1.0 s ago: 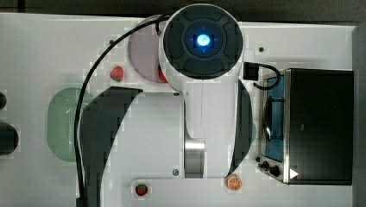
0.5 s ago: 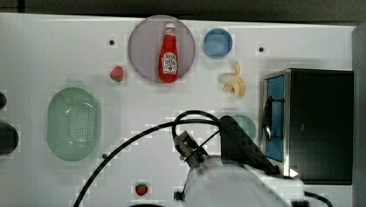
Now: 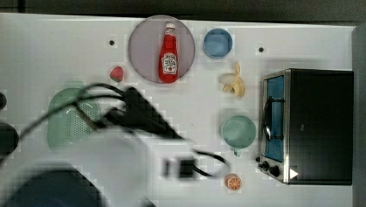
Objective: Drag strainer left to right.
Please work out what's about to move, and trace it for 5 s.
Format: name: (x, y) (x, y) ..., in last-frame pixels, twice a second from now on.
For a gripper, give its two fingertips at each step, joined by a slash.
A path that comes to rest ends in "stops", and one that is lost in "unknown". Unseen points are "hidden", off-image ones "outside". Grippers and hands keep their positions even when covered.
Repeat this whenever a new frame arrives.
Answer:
green oval strainer: (74, 124) (74, 124) (74, 124) (77, 124) (85, 124) (91, 122) (105, 117) (121, 116) (146, 121) (173, 122) (196, 123)
gripper: (155, 156)/(124, 122) (78, 150)/(59, 124) (74, 144)/(67, 118) (90, 144)/(88, 120) (104, 137)/(104, 114) (107, 131)/(107, 109) (125, 128)/(127, 106) (138, 128)/(140, 106) (160, 132)/(162, 109) (184, 134)/(186, 111) (213, 136)/(215, 114)

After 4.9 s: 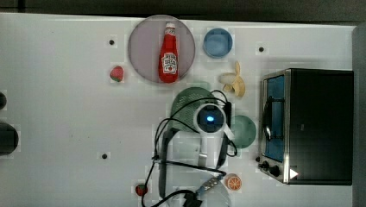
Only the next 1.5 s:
gripper: (206, 135)/(208, 112) (214, 137)/(213, 114) (193, 135)/(180, 111) (211, 149)/(186, 116)

